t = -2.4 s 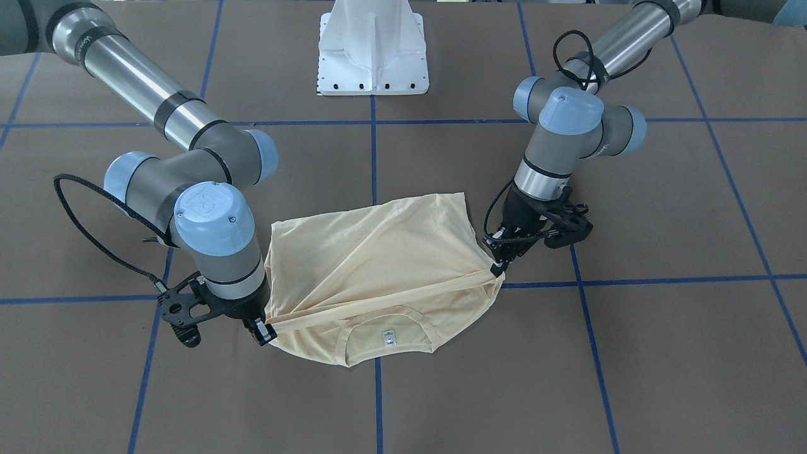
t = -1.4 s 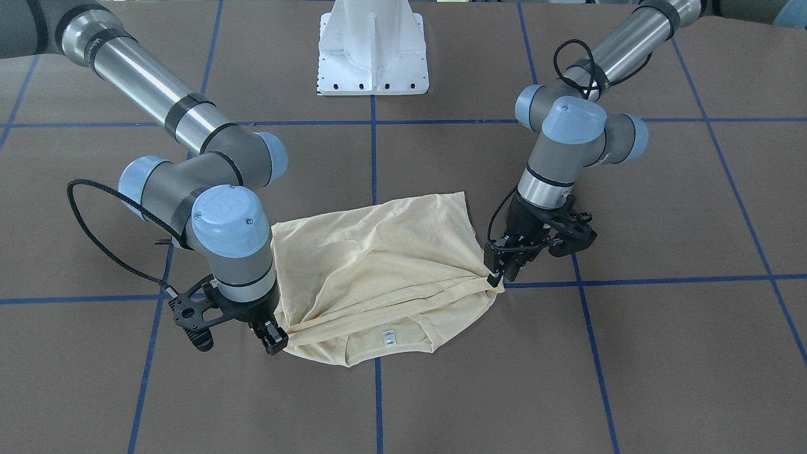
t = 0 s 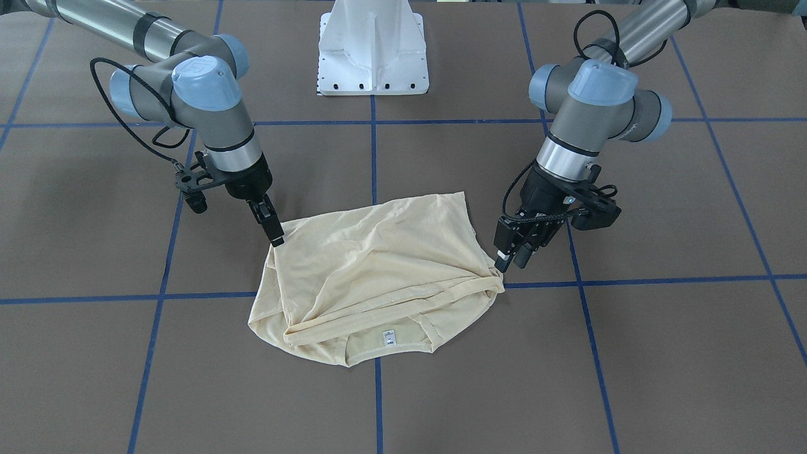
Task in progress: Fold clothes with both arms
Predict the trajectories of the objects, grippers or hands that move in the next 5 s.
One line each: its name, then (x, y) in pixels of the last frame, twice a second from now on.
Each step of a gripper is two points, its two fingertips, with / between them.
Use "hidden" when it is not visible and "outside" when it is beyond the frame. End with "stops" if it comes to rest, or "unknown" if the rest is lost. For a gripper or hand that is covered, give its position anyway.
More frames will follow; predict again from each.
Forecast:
cream T-shirt: (376, 277) (376, 277) (376, 277) (368, 258) (358, 233) (349, 207) (342, 178) (342, 178) (342, 178) (342, 178) (354, 199)
robot's left gripper: (518, 267)/(500, 270) (518, 267)/(500, 270) (522, 267)/(504, 271) (525, 267)/(507, 271) (519, 261)/(501, 264) (504, 240)/(486, 242) (478, 208)/(459, 211) (465, 188)/(446, 191) (460, 179)/(441, 183) (457, 179)/(442, 182) (452, 186)/(452, 186)
robot's right gripper: (278, 244)/(265, 221) (289, 236)/(275, 214) (286, 239)/(273, 220) (276, 236)/(276, 235) (283, 188)/(282, 187) (307, 102)/(306, 102) (311, 80)/(305, 75) (315, 90)/(293, 67) (308, 106)/(285, 79) stops

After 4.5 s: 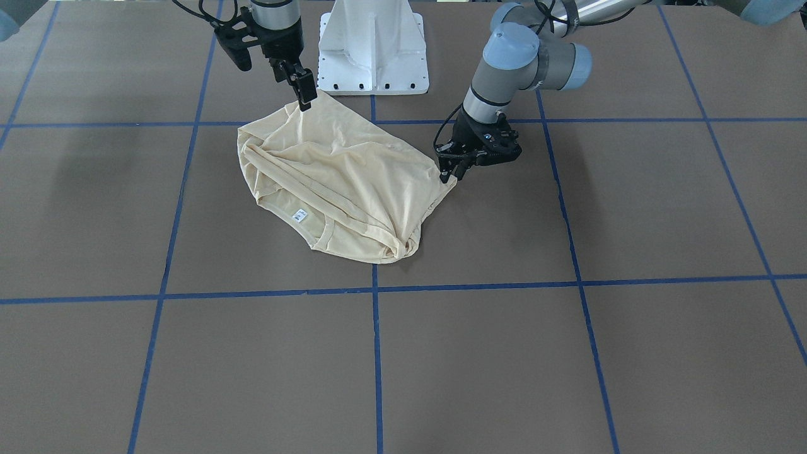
cream T-shirt: (342, 178) (354, 198) (366, 218) (376, 235) stops
robot's left gripper: (457, 179)/(442, 182) (452, 186)/(452, 186) (457, 245)/(457, 245) (455, 320)/(454, 320) (477, 309)/(450, 311) (506, 260)/(480, 261) (512, 255)/(486, 255) stops
robot's right gripper: (305, 109)/(282, 83) (304, 110)/(281, 84) (303, 111)/(281, 84) (299, 120)/(277, 92) (306, 141)/(285, 115) (336, 148)/(311, 126) (349, 154)/(324, 137) (345, 156)/(330, 146) (333, 146)/(332, 146) (328, 142)/(327, 141) (333, 140)/(325, 135)

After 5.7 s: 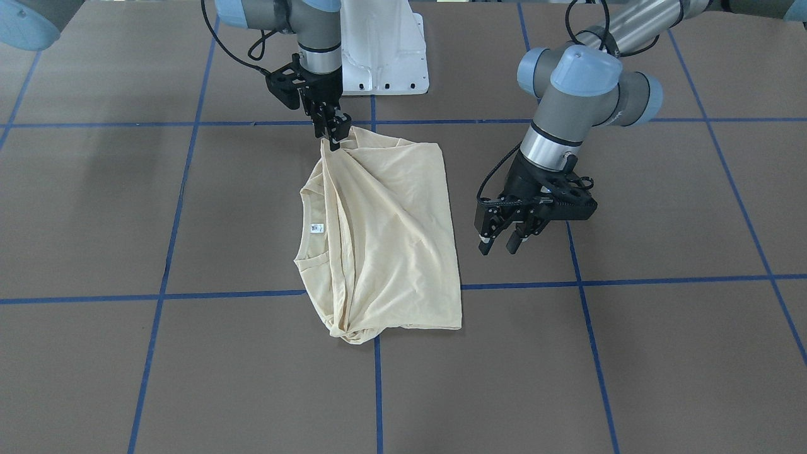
robot's left gripper: (509, 252)/(483, 253) (509, 252)/(483, 253) (509, 252)/(483, 252) (509, 252)/(483, 252) (508, 251)/(482, 252) (509, 248)/(483, 248) (509, 244)/(484, 244) (483, 215)/(460, 216) (453, 167)/(437, 173) (442, 142)/(428, 149) (440, 140)/(426, 147)
robot's right gripper: (335, 150)/(320, 138) (337, 156)/(323, 142) (337, 157)/(325, 145) (338, 158)/(324, 146) (336, 160)/(325, 149) (331, 159)/(327, 155) (334, 155)/(333, 155) (332, 149)/(331, 149) stops

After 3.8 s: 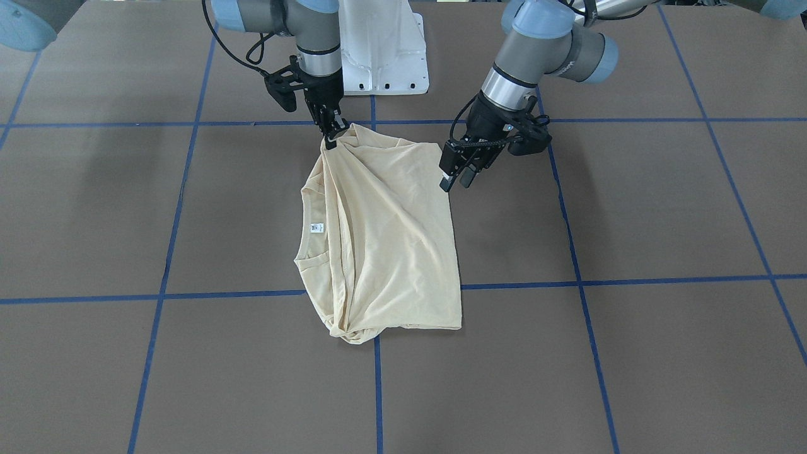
cream T-shirt: (380, 236) (380, 235) (380, 235) (380, 235) (380, 235) (379, 232) (375, 220) (373, 217) (372, 221) (371, 226) (370, 233)
robot's left gripper: (462, 186)/(444, 189) (446, 151)/(431, 157) (440, 138)/(426, 146) (439, 143)/(427, 150) (437, 147)/(429, 152) (433, 145)/(432, 145) (432, 132)/(431, 132) (429, 114)/(429, 114) (431, 113)/(430, 113) (443, 175)/(443, 175) (447, 231)/(446, 231)
robot's right gripper: (330, 148)/(330, 148) (328, 146)/(328, 145) (327, 146)/(327, 145) (327, 146)/(327, 145) (327, 145)/(327, 145) (326, 145)/(325, 144) (319, 134)/(319, 133) (315, 112)/(314, 112) (301, 111)/(300, 110) (301, 170)/(300, 169) (306, 221)/(306, 220)

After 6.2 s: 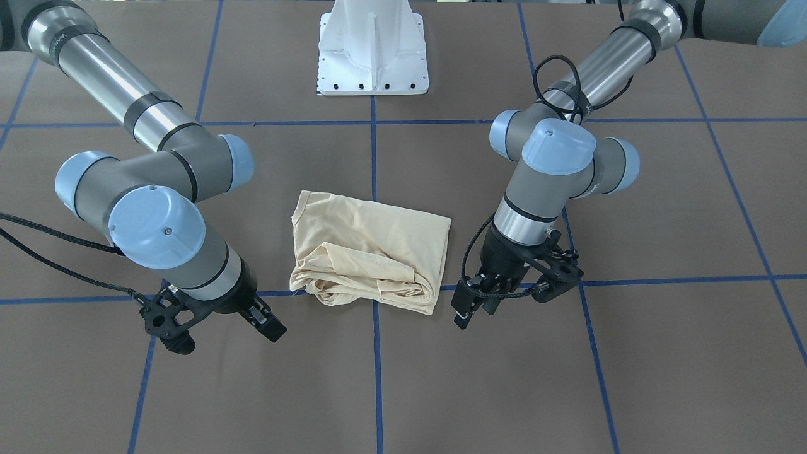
robot's left gripper: (487, 312)/(460, 324) (529, 273)/(497, 273) (672, 240)/(623, 225) outside outside outside outside outside outside stops
robot's right gripper: (276, 329)/(245, 297) (170, 324)/(130, 300) outside outside outside outside outside outside outside outside outside

